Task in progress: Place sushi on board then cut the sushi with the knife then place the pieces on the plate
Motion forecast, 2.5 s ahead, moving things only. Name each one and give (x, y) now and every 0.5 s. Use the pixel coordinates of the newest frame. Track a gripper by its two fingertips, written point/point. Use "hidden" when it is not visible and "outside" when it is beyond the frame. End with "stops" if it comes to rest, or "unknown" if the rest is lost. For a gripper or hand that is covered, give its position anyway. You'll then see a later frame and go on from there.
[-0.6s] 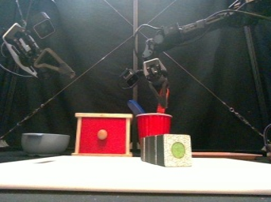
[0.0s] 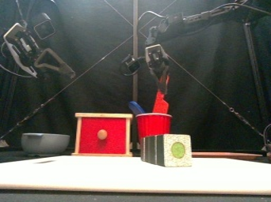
red plastic knife: (160, 106) (164, 81) (171, 68) (166, 65) (161, 69) (156, 81)
left gripper: (75, 75)/(72, 78) (75, 64)/(72, 67) (78, 54)/(76, 57) (81, 49)/(80, 53) (94, 47)/(94, 57) (108, 59)/(109, 78)
right gripper: (165, 94)/(161, 92) (174, 68)/(171, 65) (186, 55)/(183, 53) (189, 59)/(187, 56) (190, 66)/(187, 63) (187, 77)/(183, 73)

